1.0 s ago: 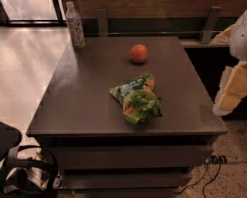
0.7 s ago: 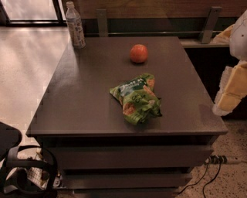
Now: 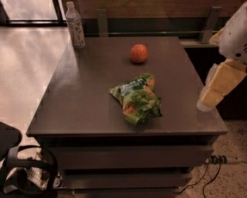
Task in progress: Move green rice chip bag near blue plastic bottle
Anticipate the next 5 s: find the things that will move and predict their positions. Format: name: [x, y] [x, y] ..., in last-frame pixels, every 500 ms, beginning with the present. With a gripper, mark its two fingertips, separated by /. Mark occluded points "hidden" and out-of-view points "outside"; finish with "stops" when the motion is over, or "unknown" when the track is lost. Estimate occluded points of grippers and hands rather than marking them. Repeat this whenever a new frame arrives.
green rice chip bag: [137, 98] [137, 98] [137, 98] [137, 99] [136, 94] [135, 90] [137, 88] [138, 84] [144, 72] [130, 49] [116, 26]
robot gripper: [202, 109]/[201, 99] [168, 105]/[168, 94] [137, 107]/[140, 96] [132, 111]/[135, 99] [131, 111]/[135, 101] [133, 108]/[136, 101] [135, 105]/[137, 101] [138, 103]/[139, 98] [145, 93]/[147, 87] [129, 68]/[131, 62] [113, 42]/[115, 38]

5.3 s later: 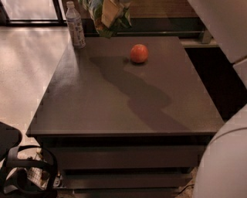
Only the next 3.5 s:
green rice chip bag: [107, 11] [107, 13] [108, 19] [107, 22] [110, 22] [110, 23] [104, 23] [100, 25]
robot gripper: [103, 26]/[104, 21] [103, 27]/[105, 23] [105, 32]/[106, 27] [104, 34]/[106, 29] [105, 34]/[107, 31] [104, 35]/[106, 31] [97, 36]/[99, 32] [92, 37]/[95, 34]

